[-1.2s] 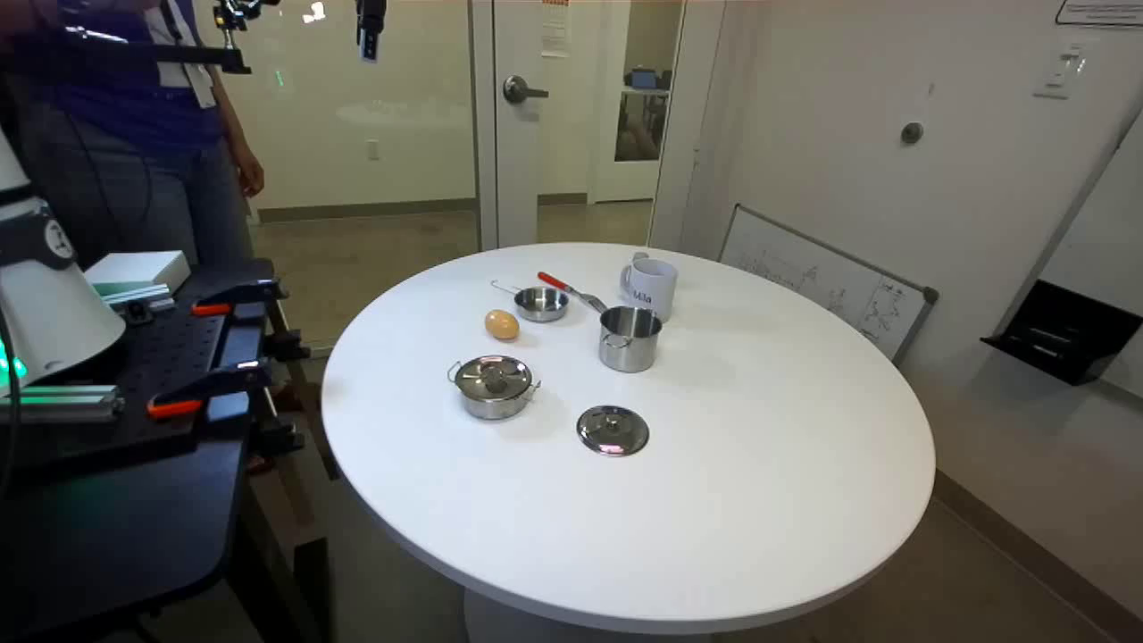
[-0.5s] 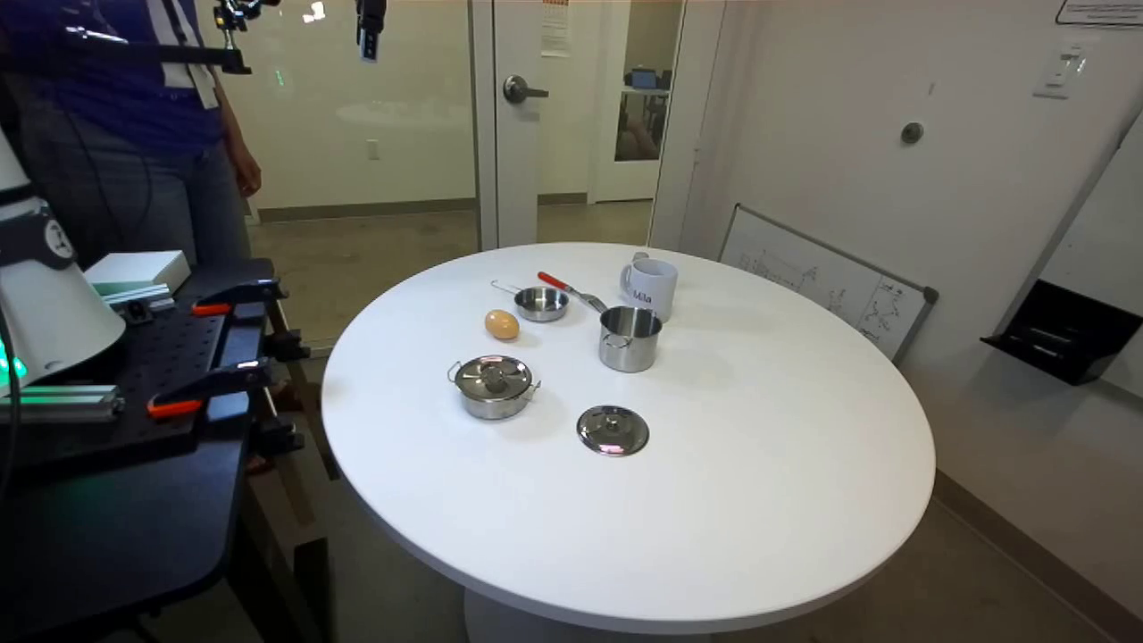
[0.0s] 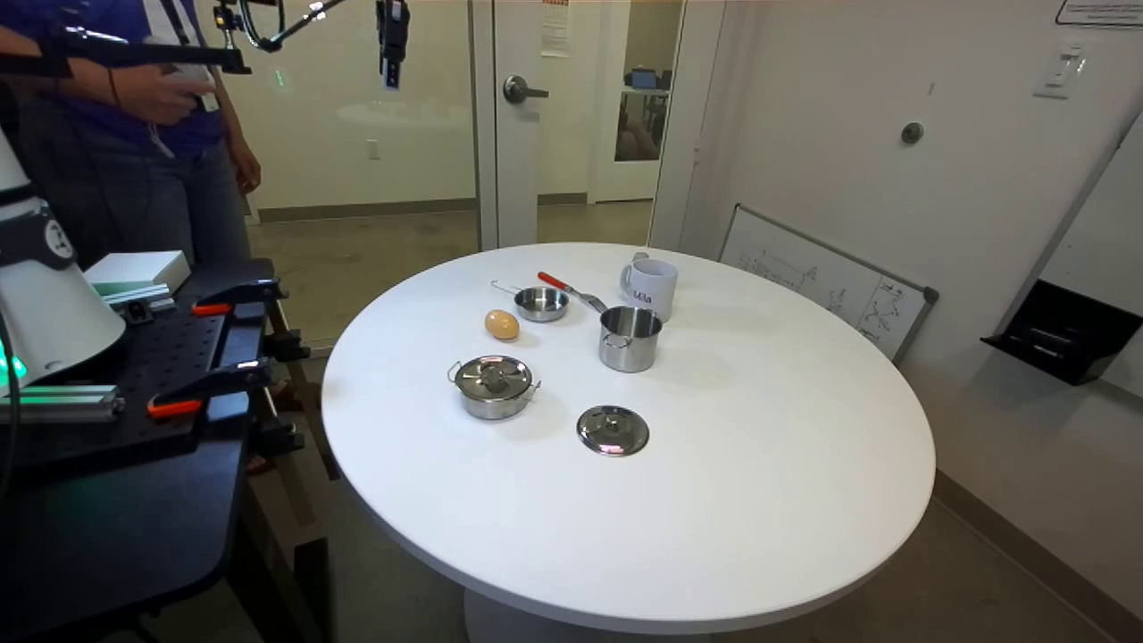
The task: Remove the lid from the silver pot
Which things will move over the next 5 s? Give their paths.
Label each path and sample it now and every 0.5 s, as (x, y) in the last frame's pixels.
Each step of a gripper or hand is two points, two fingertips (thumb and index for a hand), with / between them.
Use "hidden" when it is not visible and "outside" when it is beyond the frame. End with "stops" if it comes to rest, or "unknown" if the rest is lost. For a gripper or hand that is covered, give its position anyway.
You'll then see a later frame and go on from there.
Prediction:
human hand on the left: (193, 77)/(214, 88) (187, 63)/(214, 77) (170, 22)/(189, 34) (162, 61)/(181, 82) (159, 79)/(182, 93) (155, 60)/(180, 72) (165, 76)/(192, 88) (170, 87)/(199, 101) stops
gripper: (394, 91)/(390, 78) (419, 194)/(418, 180) (416, 221)/(419, 206) (439, 271)/(444, 258) (459, 346)/(474, 318) (457, 364)/(474, 333) (480, 352)/(485, 325) (481, 375)/(484, 346) (493, 381)/(492, 349) (491, 385)/(490, 352) (496, 388)/(496, 360)

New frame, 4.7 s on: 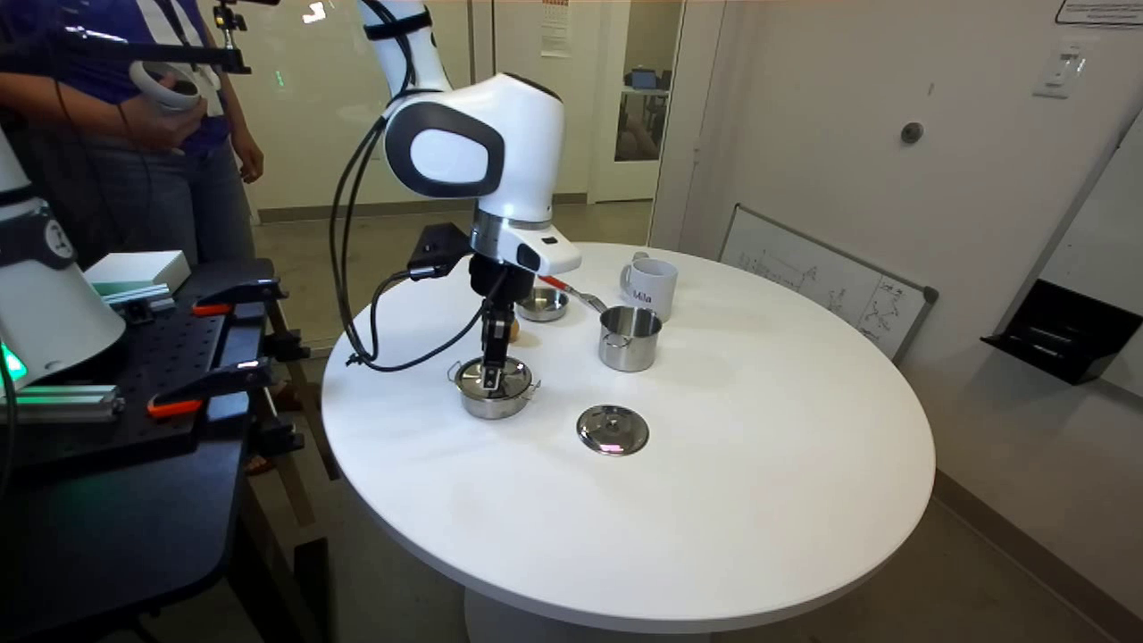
round silver pot lid: (493, 377) (493, 377) (493, 379) (498, 359) (503, 339) (511, 325) (530, 336) (550, 344) (559, 347) (548, 351) (541, 359)
human hand on the left: (173, 86)/(204, 104) (171, 84)/(202, 103) (168, 80)/(198, 100) (181, 72)/(208, 89) (193, 64)/(219, 78) (209, 59)/(233, 71) (235, 69)/(261, 78) (255, 79)/(284, 90) (258, 85)/(289, 102) (254, 96)/(282, 111) (246, 93)/(276, 104)
gripper: (491, 387)/(490, 354) (497, 387)/(497, 365) (500, 377)/(500, 376) (501, 376)/(501, 375) (507, 352)/(507, 351) (519, 320)/(519, 319) (532, 338)/(532, 337) (560, 341)/(560, 341) (567, 345)/(567, 345) (557, 347)/(556, 346) (550, 361)/(547, 353)

